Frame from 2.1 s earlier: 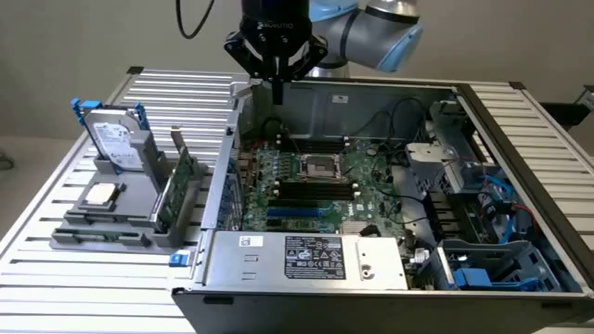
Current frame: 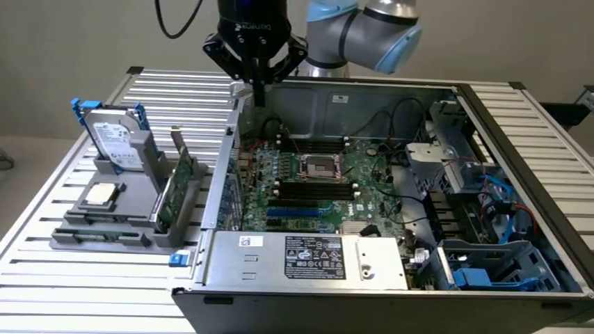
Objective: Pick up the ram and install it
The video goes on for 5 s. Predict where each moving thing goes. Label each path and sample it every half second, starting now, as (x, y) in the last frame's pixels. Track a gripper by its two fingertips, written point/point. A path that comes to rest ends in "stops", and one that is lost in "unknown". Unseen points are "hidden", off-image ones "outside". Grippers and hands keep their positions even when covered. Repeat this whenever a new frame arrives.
gripper: (260, 101)/(260, 101) (248, 102)/(247, 102) (235, 104)/(234, 104) (221, 105)/(221, 105) (208, 106)/(207, 106) (197, 108)/(197, 108) (190, 110)/(190, 110) (184, 113)/(184, 113) (177, 117)/(177, 117) (167, 121)/(167, 121) (154, 124)/(153, 124)

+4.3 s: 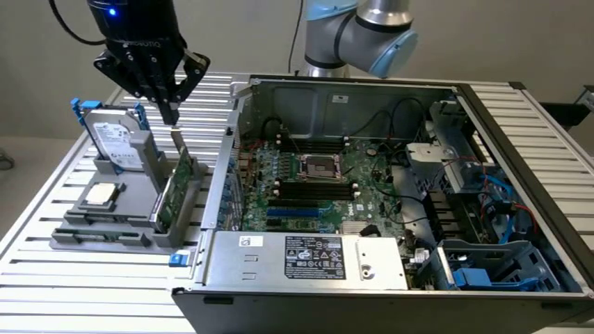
gripper: (172, 119)/(172, 119) (159, 123)/(159, 123) (145, 126)/(145, 126) (131, 129)/(130, 129) (116, 132)/(116, 132) (103, 135)/(103, 135) (94, 140)/(93, 140) (85, 146)/(85, 146) (77, 156)/(76, 156) (65, 166)/(65, 166) (63, 170)/(62, 170)

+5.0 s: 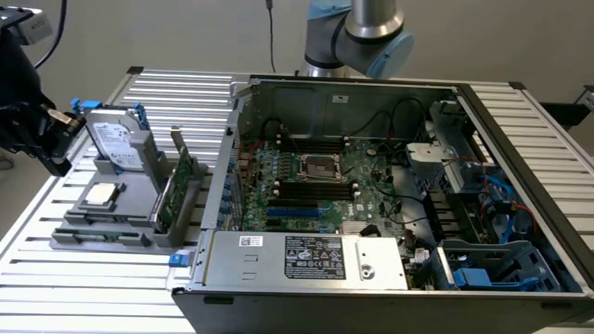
gripper: (63, 170)/(62, 170) (65, 173)/(65, 173) (65, 174)/(64, 174) (65, 174)/(64, 174) (65, 174)/(64, 174) (65, 175)/(64, 175) (66, 177)/(65, 177) (66, 179)/(66, 179) (67, 181)/(66, 181) stops

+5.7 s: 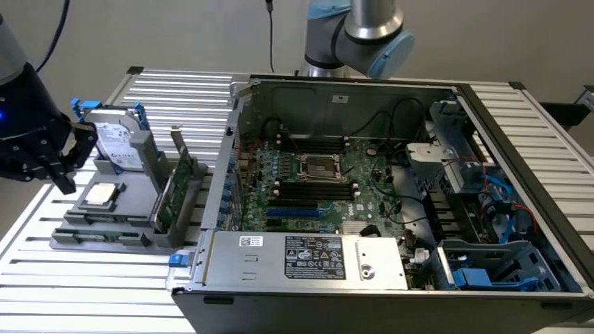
gripper: (69, 188)/(68, 188) (70, 190)/(69, 191) (71, 193)/(70, 193) (71, 195)/(71, 195) (72, 197)/(72, 197) (73, 199)/(73, 199) (75, 201)/(75, 202) (77, 204)/(77, 204) (79, 206)/(79, 207) (82, 209)/(82, 209) (84, 211)/(84, 212)

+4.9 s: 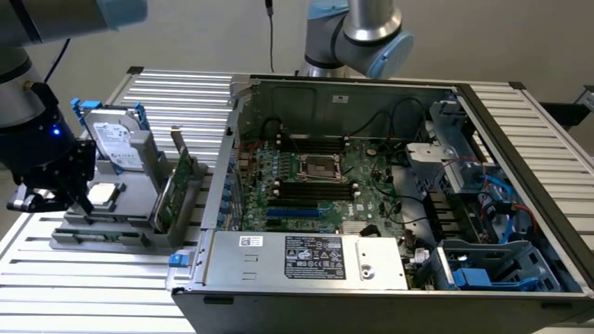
gripper: (84, 211)/(83, 211) (86, 213)/(85, 213) (87, 212)/(84, 216) (91, 208)/(82, 223) (93, 212)/(85, 227) (96, 216)/(87, 231) (98, 219)/(90, 234) (101, 222)/(92, 237) (103, 226)/(95, 240) (105, 229)/(97, 243) (106, 230)/(98, 245)

